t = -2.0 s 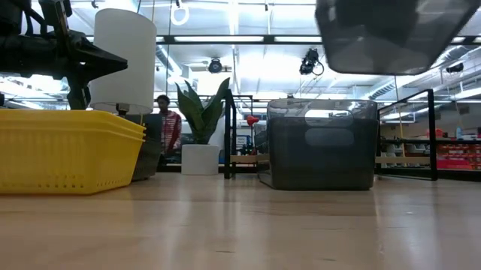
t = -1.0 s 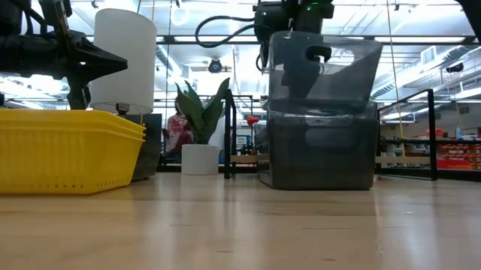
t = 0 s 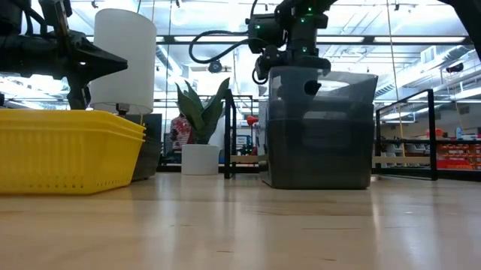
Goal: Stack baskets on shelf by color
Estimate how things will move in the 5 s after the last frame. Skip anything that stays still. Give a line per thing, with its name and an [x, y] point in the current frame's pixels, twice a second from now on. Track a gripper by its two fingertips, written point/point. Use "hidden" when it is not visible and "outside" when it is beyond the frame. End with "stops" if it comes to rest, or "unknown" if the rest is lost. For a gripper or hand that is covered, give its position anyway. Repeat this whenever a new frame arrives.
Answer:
translucent grey bin: [319, 115] [318, 120] [317, 126] [321, 128] [326, 124] [327, 114] [328, 105] [329, 100] [330, 95] [332, 91] [337, 86]
stack of translucent grey bins: [316, 144] [316, 144] [316, 144] [319, 144] [324, 141] [325, 133] [326, 125] [327, 120] [329, 116] [332, 110] [336, 102]
robot's right gripper: [296, 122]/[291, 124] [280, 114]/[275, 117] [283, 142]/[277, 142] [286, 149]/[281, 148] [288, 151]/[287, 151] [289, 147]/[289, 147] [290, 136]/[290, 136] [289, 130]/[288, 131] [290, 130]/[289, 131] [297, 131]/[296, 131] [310, 99]/[310, 100]

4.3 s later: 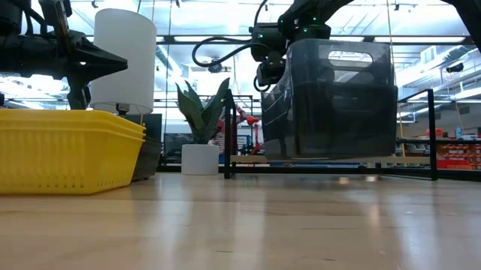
translucent grey bin: [331, 93] [335, 88] [339, 83] [346, 82] [361, 99] [372, 110] [375, 115] [379, 119] stops
stack of translucent grey bins: [330, 113] [334, 105] [339, 97] [345, 94] [362, 108] [373, 118] [376, 122] [380, 126] stops
robot's right gripper: [293, 130]/[292, 131] [304, 114]/[304, 115] [315, 96]/[314, 96] [321, 109]/[321, 110] [329, 113]/[328, 113] [348, 131]/[347, 131] [351, 131]/[349, 132] [348, 122]/[345, 122] [323, 100]/[320, 100] [286, 84]/[284, 85] [256, 62]/[254, 68]

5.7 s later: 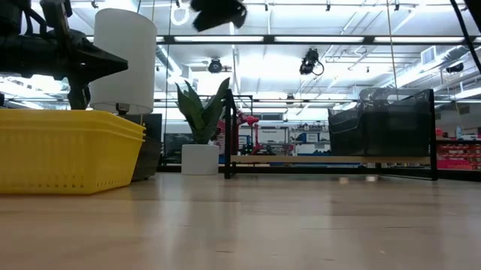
robot's left gripper: [127, 68]/[127, 65] [128, 64]/[128, 61] [126, 30]/[126, 28] [145, 21]/[145, 11] [115, 52]/[114, 22] [105, 97]/[103, 83] [162, 112]/[174, 105] [171, 139]/[194, 130] [169, 160]/[194, 154] [176, 150]/[200, 144] [144, 137]/[167, 137]
robot's right gripper: [195, 9]/[196, 28] [217, 11]/[219, 24] [242, 31]/[241, 39] [239, 37]/[241, 44] [253, 9]/[260, 19] [289, 8]/[294, 15] outside outside outside/[316, 2] outside/[321, 11] [315, 4]/[312, 16]

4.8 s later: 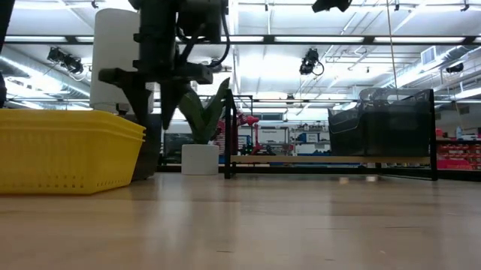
stack of black baskets: [114, 154] [114, 154] [116, 154] [119, 153] [128, 148] [155, 122] [202, 70] [250, 84] [297, 98] [295, 118] [287, 132]
robot's left gripper: [148, 133]/[169, 133] [132, 163]/[160, 162] [125, 179]/[144, 178] [131, 178]/[133, 177] [135, 163]/[136, 163] [155, 133]/[157, 132] [216, 46]/[217, 45] [288, 24]/[289, 22] [330, 78]/[331, 77] [308, 126]/[310, 125] [312, 128]/[323, 122]
robot's right gripper: outside/[312, 10] [317, 3]/[314, 16] outside/[309, 12] outside/[307, 9] outside/[307, 9] outside/[307, 10] [310, 2]/[307, 14] [314, 7]/[314, 16] [330, 7]/[329, 16] [332, 1]/[331, 11] [332, 1]/[331, 11]

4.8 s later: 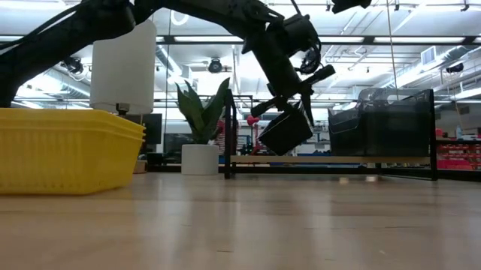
stack of black baskets: [286, 131] [290, 134] [294, 137] [297, 139] [315, 139] stops
robot's left gripper: [309, 129]/[314, 126] [315, 124]/[333, 111] [322, 118]/[336, 107] [317, 123]/[329, 116] [338, 114]/[347, 106] [330, 73]/[339, 65] [305, 62]/[314, 52] [248, 46]/[256, 32] [180, 70]/[179, 68] [110, 93]/[110, 91] [36, 100]/[45, 97]
robot's right gripper: [332, 1]/[332, 11] [333, 1]/[332, 11] outside/[337, 9] outside/[337, 9] outside/[336, 8] outside/[341, 3] outside outside outside outside outside

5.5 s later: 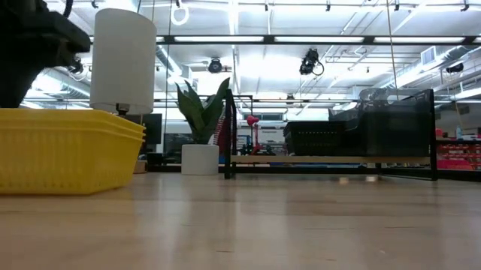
stack of yellow baskets: [66, 151] [66, 151] [60, 151] [62, 151] [66, 151] [72, 150] [183, 99] [276, 35] [278, 64] [273, 85] [271, 90]
robot's left gripper: outside/[14, 116] outside/[5, 152] outside/[9, 146] [67, 91]/[102, 80] [101, 133]/[139, 122] [101, 170]/[124, 165] [197, 84]/[199, 82] [280, 13]/[281, 11] [280, 57]/[281, 56] [290, 62]/[291, 61] [269, 90]/[269, 90]

